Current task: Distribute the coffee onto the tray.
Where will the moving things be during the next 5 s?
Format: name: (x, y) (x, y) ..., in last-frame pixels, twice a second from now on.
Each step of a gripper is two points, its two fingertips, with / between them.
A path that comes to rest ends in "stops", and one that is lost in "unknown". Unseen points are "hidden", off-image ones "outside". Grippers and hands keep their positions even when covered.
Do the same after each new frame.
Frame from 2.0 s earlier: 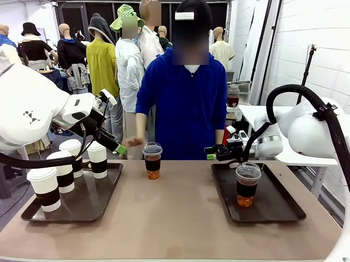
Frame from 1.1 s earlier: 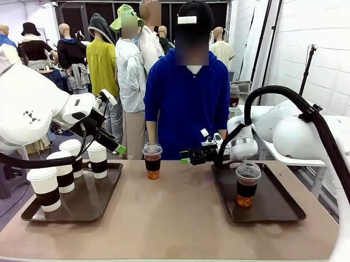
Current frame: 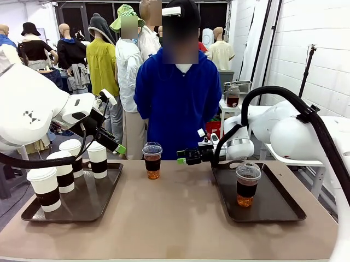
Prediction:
clear iced coffee cup with black sleeve: (153, 160) (153, 160) (153, 160) (153, 160) (153, 160) (152, 161) (150, 161) (150, 161) (152, 154) (160, 143) (186, 131)
robot's right gripper: (177, 154)/(177, 161) (168, 158)/(168, 165) (164, 160)/(164, 167) (160, 158)/(159, 165) (158, 158)/(157, 165) (154, 161)/(154, 167) (149, 162)/(148, 168) (145, 162)/(144, 167) (145, 161)/(145, 165) (153, 143)/(154, 147) (182, 131)/(184, 134)

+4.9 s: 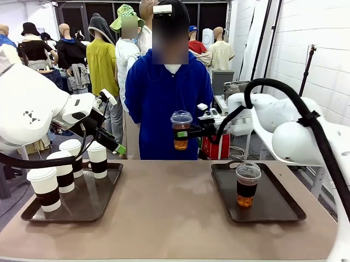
clear iced coffee cup with black sleeve: (181, 130) (205, 134) (212, 137) (219, 140) (224, 145) (227, 151) (231, 157) (230, 159) stops
robot's right gripper: (175, 132)/(178, 135) (199, 136)/(201, 140) (200, 140)/(202, 143) (207, 142)/(209, 145) (223, 147)/(225, 151) (225, 155)/(228, 159) (225, 159)/(227, 163) (224, 162)/(227, 166) (224, 162)/(226, 166) (226, 161)/(229, 167) (232, 161)/(235, 166)

